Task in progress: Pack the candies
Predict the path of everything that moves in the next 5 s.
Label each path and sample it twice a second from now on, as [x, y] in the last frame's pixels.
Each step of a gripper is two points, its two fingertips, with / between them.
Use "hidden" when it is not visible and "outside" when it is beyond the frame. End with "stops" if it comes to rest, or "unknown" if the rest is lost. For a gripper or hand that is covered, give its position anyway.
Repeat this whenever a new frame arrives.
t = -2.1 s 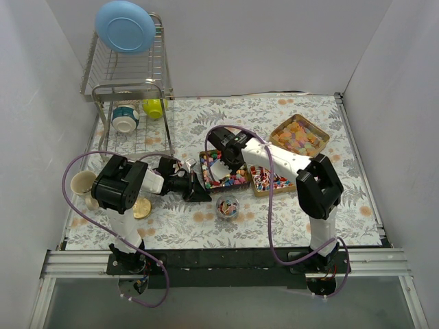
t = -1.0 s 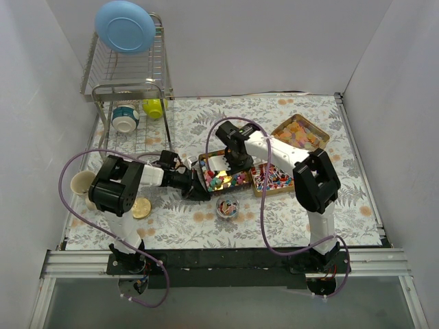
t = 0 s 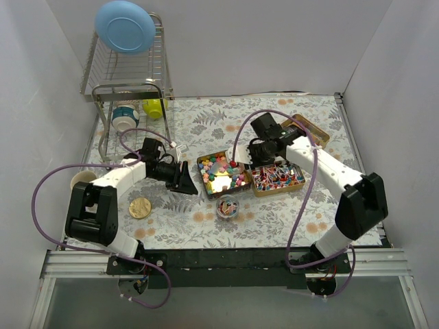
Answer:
clear plastic scoop: [246, 163] [257, 182] [248, 192] [247, 194] [246, 187] [235, 172] [222, 170] [229, 167] [233, 163] [223, 163] [218, 168]
robot's left gripper: [193, 193]/[198, 192] [187, 187]/[195, 188] [186, 184]/[194, 185] [186, 183]/[194, 184] [187, 184]/[195, 185] [198, 184]/[199, 184] [201, 186]/[202, 186] [195, 186]/[195, 186] [196, 198]/[197, 198] [203, 199]/[204, 199] [208, 195]/[209, 195]
robot's right gripper: [258, 164]/[256, 158] [268, 172]/[265, 166] [270, 175]/[265, 170] [272, 176]/[266, 171] [269, 171]/[264, 166] [259, 163]/[256, 157] [236, 165]/[234, 158] [248, 166]/[246, 160] [256, 161]/[255, 154] [249, 155]/[248, 149] [238, 160]/[236, 154]

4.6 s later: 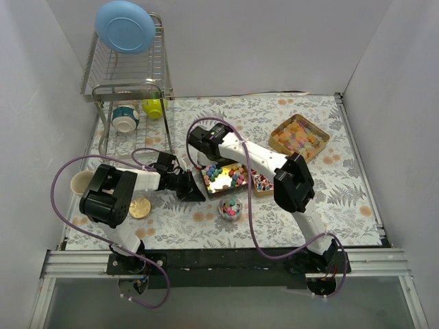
clear plastic scoop: [221, 163] [218, 169] [215, 174] [222, 172] [230, 170] [242, 173] [252, 184] [250, 193] [282, 179] [321, 167] [325, 171]
robot's left gripper: [205, 199]/[205, 199] [209, 195]/[209, 194] [207, 195]/[208, 195] [197, 192]/[198, 191] [187, 190]/[191, 189] [183, 184]/[188, 182] [180, 180]/[186, 178] [179, 178]/[185, 176] [179, 173]/[185, 171] [181, 170]/[187, 168] [175, 183]/[184, 183]
robot's right gripper: [247, 155]/[245, 149] [239, 163]/[237, 157] [236, 174]/[235, 168] [234, 175]/[234, 169] [239, 175]/[238, 170] [256, 169]/[255, 162] [278, 173]/[274, 167] [272, 176]/[268, 170] [271, 171]/[267, 166] [328, 173]/[332, 167] [331, 196]/[338, 194]

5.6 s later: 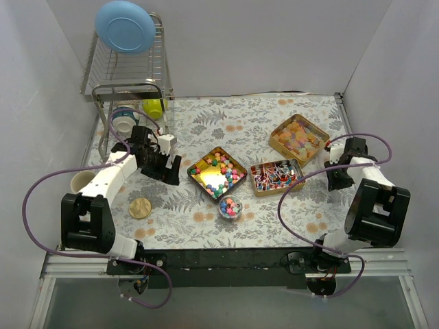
round gold lid: [140, 208] [140, 208] [140, 208] [141, 208] [142, 209] [141, 210] [147, 203] [180, 194] [223, 202] [230, 206] [231, 207]
robot's left gripper: [159, 176]/[178, 183] [128, 195]/[149, 203] [124, 198]/[144, 205] [131, 200]/[149, 209] [135, 202]/[153, 212] [134, 203]/[152, 215] [138, 193]/[153, 204] [179, 185]/[188, 202] [223, 189]/[229, 208] [231, 195]/[238, 215] [231, 192]/[239, 215]
robot's right gripper: [331, 189]/[337, 188] [317, 183]/[339, 181] [315, 179]/[336, 178] [314, 181]/[335, 181] [313, 180]/[335, 180] [312, 180]/[333, 179] [312, 179]/[333, 178] [314, 174]/[337, 174] [318, 161]/[342, 161] [314, 162]/[336, 162] [311, 163]/[332, 163]

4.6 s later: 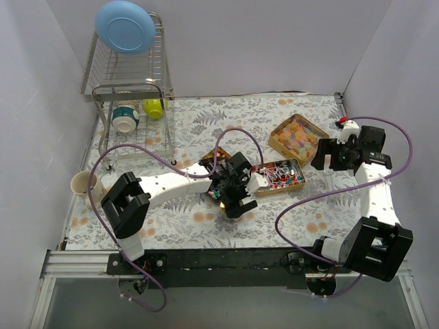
small clear jar: [231, 209] [232, 209] [232, 210] [232, 210] [235, 210] [236, 211] [238, 211] stops
round gold lid: [231, 207] [232, 207] [232, 207] [232, 207] [236, 208] [237, 209] [239, 209] stops
robot's left gripper: [232, 196]/[239, 217] [224, 190]/[235, 213] [207, 205]/[222, 225] [216, 208]/[228, 228] [232, 203]/[242, 224] [233, 206]/[242, 224] [236, 204]/[245, 222] [236, 203]/[246, 221] stops
robot's right gripper: [313, 162]/[335, 161] [311, 164]/[332, 163] [316, 149]/[338, 147] [307, 145]/[324, 137] [272, 180]/[276, 163] [253, 207]/[247, 187] [244, 216]/[236, 196] [248, 218]/[239, 197] [262, 225]/[255, 206] [246, 207]/[241, 189] [244, 213]/[236, 196]

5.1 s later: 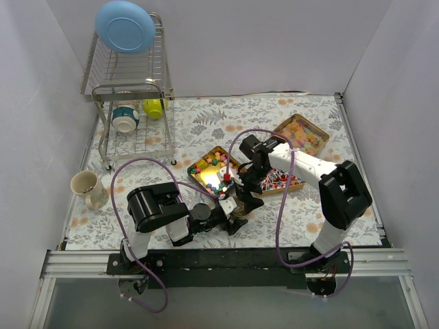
robot's right gripper: [246, 213]/[237, 196] [266, 229]/[258, 210] [255, 200]/[251, 183] [246, 207]/[239, 191] [242, 207]/[236, 190] [246, 211]/[240, 194] [268, 231]/[262, 214] [248, 202]/[246, 186] [242, 205]/[239, 190] [245, 209]/[242, 193] [256, 218]/[253, 200]

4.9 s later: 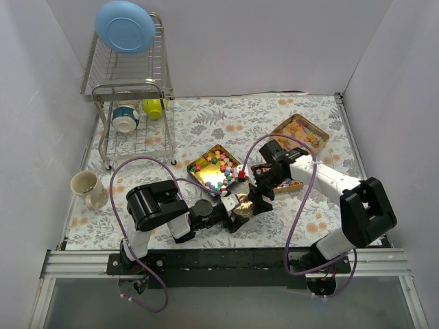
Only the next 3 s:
robot's right gripper: [253, 215]/[250, 197] [258, 210]/[255, 194] [253, 208]/[244, 188] [249, 212]/[237, 193] [247, 214]/[239, 194] [243, 213]/[243, 193] [243, 213]/[244, 193]

